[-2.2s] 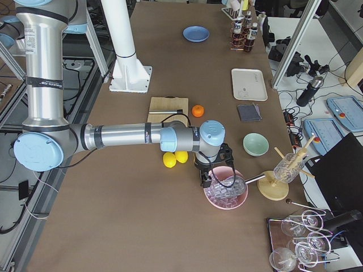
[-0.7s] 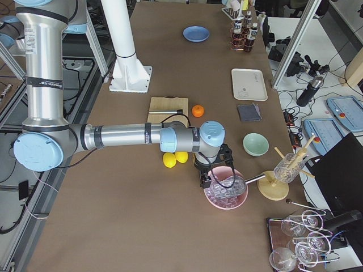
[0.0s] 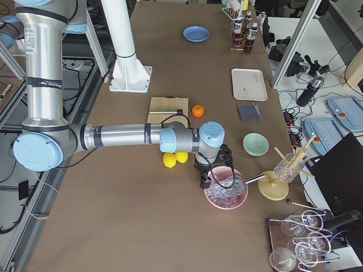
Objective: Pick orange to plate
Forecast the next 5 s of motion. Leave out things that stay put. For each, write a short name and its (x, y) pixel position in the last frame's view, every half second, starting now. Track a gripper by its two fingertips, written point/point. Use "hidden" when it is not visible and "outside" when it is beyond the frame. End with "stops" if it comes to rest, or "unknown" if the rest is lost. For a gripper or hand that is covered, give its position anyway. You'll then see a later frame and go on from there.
blue plate: (196, 34) (196, 34) (196, 34) (196, 34) (196, 34) (197, 34) (199, 35) (200, 39) (197, 49) (190, 62) (186, 72)
robot's left gripper: (188, 0)/(187, 4) (191, 3)/(190, 6) (194, 12)/(194, 16) (195, 21)/(195, 25) (196, 25)/(196, 28) (196, 27)/(196, 29) (197, 28)/(197, 29) (198, 30)/(198, 30) (192, 40)/(193, 40) (187, 53)/(187, 53) (181, 65)/(182, 65)
robot's right gripper: (197, 167)/(202, 186) (197, 166)/(203, 184) (197, 163)/(203, 181) (197, 162)/(203, 180) (197, 161)/(203, 179) (197, 160)/(203, 178) (198, 156)/(204, 173) (203, 136)/(209, 153) (206, 108)/(211, 123) (201, 88)/(203, 100) (196, 85)/(198, 97)

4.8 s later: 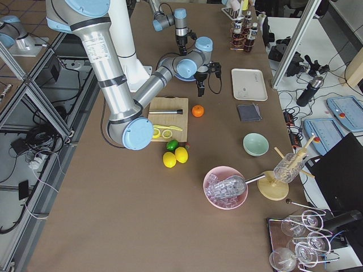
blue plate: (186, 71) (186, 75) (185, 79) stops
orange fruit: (198, 111) (198, 111) (198, 111) (198, 111) (198, 111) (198, 111) (196, 103) (191, 94) (186, 85) (181, 78) (181, 78)
robot's left gripper: (183, 62)/(183, 62) (180, 68)/(180, 68) (179, 67)/(180, 69) (179, 65)/(182, 69) (179, 65)/(182, 69) (179, 65)/(182, 69) (180, 64)/(184, 67) (187, 54)/(189, 58) (191, 48)/(193, 52) stops
robot's right gripper: (198, 85)/(200, 96) (196, 89)/(198, 100) (200, 97)/(203, 108) (202, 105)/(205, 115) (200, 104)/(202, 114) (197, 106)/(199, 116) (196, 98)/(197, 107) (188, 77)/(188, 85) (182, 74)/(182, 81) (182, 75)/(181, 82) (187, 72)/(187, 82)

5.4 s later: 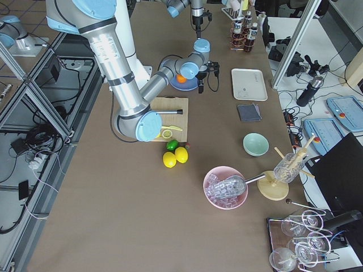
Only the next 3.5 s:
robot's left gripper: (197, 39)/(198, 43) (198, 20)/(197, 24) (193, 4)/(192, 9) stops
robot's right gripper: (199, 81)/(200, 92) (210, 116)/(214, 129) (201, 153)/(208, 169) (194, 164)/(199, 181) stops

